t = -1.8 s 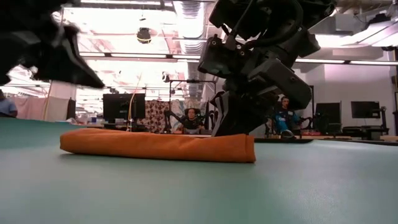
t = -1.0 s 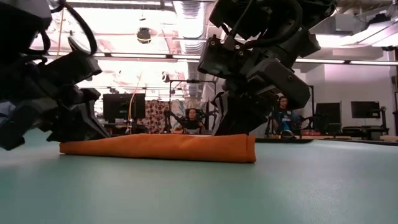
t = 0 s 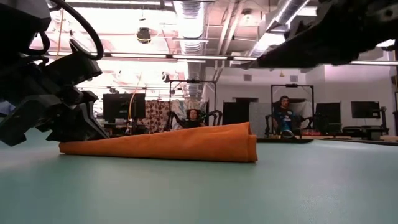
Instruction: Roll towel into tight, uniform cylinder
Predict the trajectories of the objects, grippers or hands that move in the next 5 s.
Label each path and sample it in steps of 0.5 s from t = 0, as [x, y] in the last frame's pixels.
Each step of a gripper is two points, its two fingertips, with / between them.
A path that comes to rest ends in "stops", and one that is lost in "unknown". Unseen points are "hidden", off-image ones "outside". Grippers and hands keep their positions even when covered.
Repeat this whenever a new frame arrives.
orange towel: [161, 145] [160, 146] [160, 146] [160, 146] [158, 141] [163, 141] [162, 138] [167, 133] [173, 133] stops
robot's left gripper: [101, 158]/[101, 158] [100, 158]/[100, 158] [100, 158]/[100, 158] [99, 159]/[99, 159] [86, 164]/[86, 164] [80, 142]/[80, 142] [51, 127]/[51, 127] [107, 81]/[107, 81] [145, 107]/[145, 107] [140, 135]/[140, 135] [126, 164]/[126, 164]
robot's right gripper: [266, 59]/[259, 62] [233, 159]/[222, 133] [240, 202]/[234, 174] [239, 189]/[238, 182] [240, 146]/[241, 146] [236, 142]/[237, 143] [228, 132]/[229, 134] [223, 118]/[224, 120] [227, 118]/[228, 120] [227, 118]/[229, 120] [219, 113]/[220, 115]

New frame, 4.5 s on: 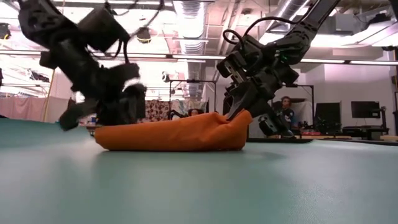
orange towel: [173, 133] [176, 133] [176, 133] [175, 133] [176, 137] [175, 138] [171, 138] [152, 134] [149, 133] [146, 133] [146, 133]
robot's left gripper: [140, 135]/[140, 135] [126, 164]/[126, 164] [111, 170]/[111, 170] [118, 152]/[118, 152] [128, 138]/[128, 138] [120, 118]/[120, 118] [118, 77]/[118, 77] [133, 84]/[133, 84] [143, 112]/[143, 112] [114, 124]/[114, 124] [109, 122]/[109, 122]
robot's right gripper: [227, 118]/[229, 120] [219, 113]/[220, 115] [235, 130]/[237, 131] [232, 130]/[234, 131] [231, 130]/[232, 131] [231, 133]/[232, 134] [229, 133]/[230, 135] [213, 114]/[213, 115] [212, 112]/[212, 113] [213, 115]/[213, 116] [210, 116]/[212, 120]

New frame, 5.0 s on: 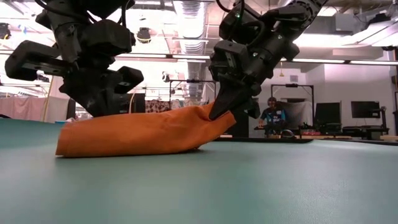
orange towel: [146, 133] [146, 133] [144, 138] [143, 139] [135, 141] [130, 142] [128, 143] [123, 145] [137, 145] [165, 145] [174, 143]
robot's left gripper: [109, 122]/[109, 122] [111, 123]/[111, 123] [108, 125]/[108, 125] [100, 130]/[100, 130] [128, 79]/[128, 79] [140, 72]/[140, 72] [122, 130]/[122, 130] [89, 152]/[89, 152] [96, 160]/[96, 160] [132, 160]/[132, 160] [158, 119]/[158, 119]
robot's right gripper: [210, 116]/[212, 120] [207, 114]/[210, 119] [195, 101]/[201, 112] [190, 101]/[190, 102] [183, 146]/[183, 147] [182, 147]/[182, 147] [181, 146]/[182, 146] [171, 94]/[171, 95] [167, 109]/[167, 109] [174, 119]/[174, 119] [191, 99]/[191, 99]

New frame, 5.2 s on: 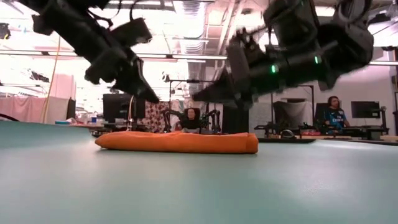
robot's left gripper: [158, 104]/[158, 104] [142, 97]/[142, 97] [132, 110]/[132, 110] [140, 83]/[140, 83] [121, 39]/[121, 39] [105, 53]/[105, 53] [105, 65]/[105, 65] stops
robot's right gripper: [194, 92]/[194, 92] [190, 120]/[190, 120] [194, 134]/[194, 134] [186, 100]/[187, 100] outside [294, 6]/[294, 7] [307, 47]/[307, 48] [308, 61]/[308, 61] [310, 73]/[310, 74] stops

